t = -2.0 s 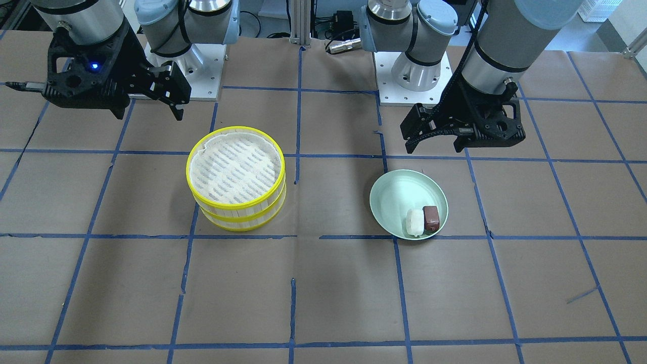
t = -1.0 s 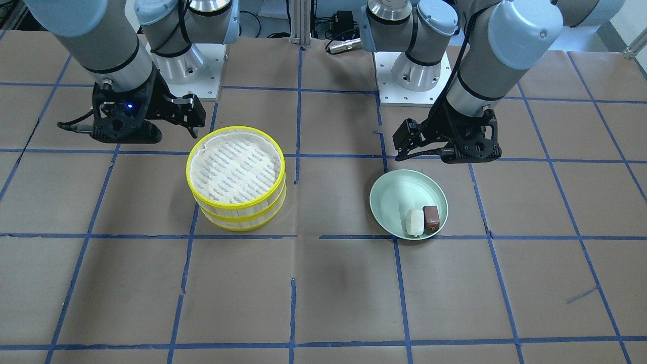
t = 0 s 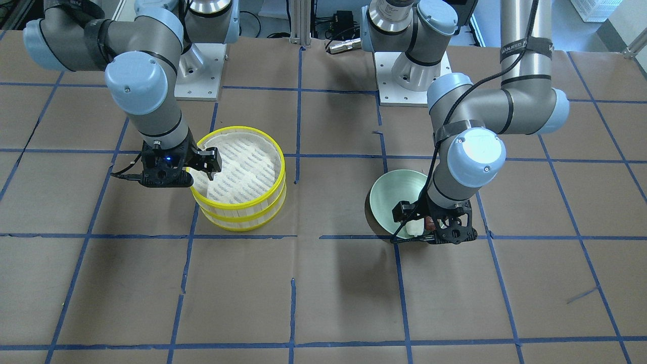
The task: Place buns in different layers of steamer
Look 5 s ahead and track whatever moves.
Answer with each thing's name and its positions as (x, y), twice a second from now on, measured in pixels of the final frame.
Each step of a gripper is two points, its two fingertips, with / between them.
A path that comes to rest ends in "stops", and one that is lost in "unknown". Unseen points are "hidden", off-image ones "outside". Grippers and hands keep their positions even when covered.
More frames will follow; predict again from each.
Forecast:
yellow-rimmed steamer layer: (237, 172) (238, 172) (239, 172) (236, 172) (232, 172) (200, 168) (159, 163) (144, 162) stops
white bun: (414, 221) (414, 221) (414, 221) hidden hidden hidden hidden hidden hidden (250, 172) (255, 176)
robot's left gripper: (439, 218)/(403, 221) (431, 224)/(397, 228) (434, 225)/(399, 229) (429, 223)/(395, 227) (417, 223)/(394, 226) (415, 224)/(408, 224) (415, 225)/(414, 225) (422, 214)/(421, 214) (357, 198)/(356, 198) (260, 179)/(259, 179) (244, 174)/(234, 176)
robot's right gripper: (212, 177)/(178, 178) (206, 177)/(177, 178) (198, 176)/(189, 176) (194, 176)/(191, 176) (191, 174)/(188, 174) (153, 170)/(149, 170) (108, 167)/(104, 167) (90, 171)/(86, 172) (88, 172)/(84, 174) stops

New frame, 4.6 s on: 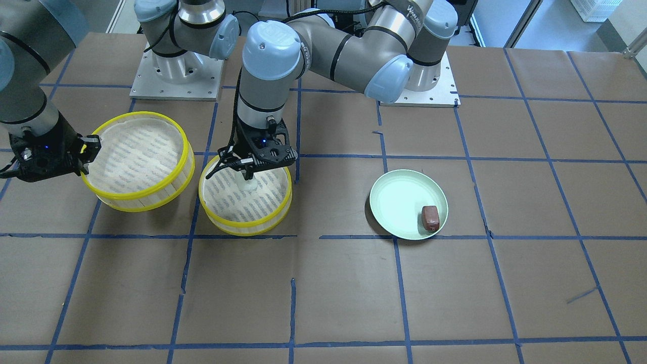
yellow-rimmed steamer layer: (139, 161) (142, 161) (144, 162) (197, 168) (238, 173) stops
white bun: (250, 172) (257, 177) (264, 182) hidden hidden hidden hidden hidden hidden hidden hidden
brown bun: (432, 217) (432, 217) (432, 217) hidden hidden hidden hidden hidden (417, 215) (349, 195) (308, 182)
robot's left gripper: (248, 177)/(248, 177) (247, 173)/(233, 175) (322, 191)/(281, 194) (423, 210)/(384, 211) (442, 210)/(405, 213) (442, 212)/(406, 214) (447, 216)/(412, 219) (434, 218)/(422, 220) (429, 213)/(424, 214) (350, 192)/(347, 193) (308, 178)/(304, 179)
robot's right gripper: (86, 173)/(82, 174) (85, 174)/(81, 175) (92, 173)/(87, 174) (149, 178)/(145, 179) (194, 183)/(190, 183) stops

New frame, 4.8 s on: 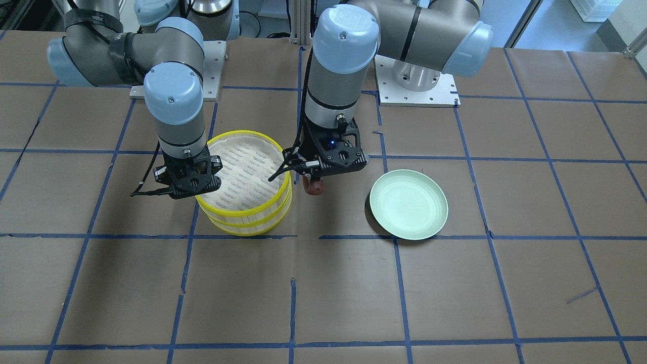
brown bun: (314, 185) (301, 180) (288, 175) (276, 170) (267, 172) (259, 173) (254, 174) stops
robot's left gripper: (316, 182)/(312, 182) (306, 178)/(303, 178) (304, 176)/(301, 177) (274, 166)/(271, 166) (251, 164)/(237, 167) (262, 162)/(222, 166) (294, 178)/(251, 180) (408, 187)/(362, 185) (484, 147)/(438, 148) (486, 140)/(441, 140) (481, 140)/(435, 140)
robot's right gripper: (196, 188)/(192, 188) (196, 186)/(191, 187) (196, 184)/(190, 185) (199, 179)/(165, 185) (163, 141)/(117, 147) (153, 121)/(100, 126) (144, 123)/(91, 126) (170, 122)/(117, 123) (190, 130)/(137, 130) stops

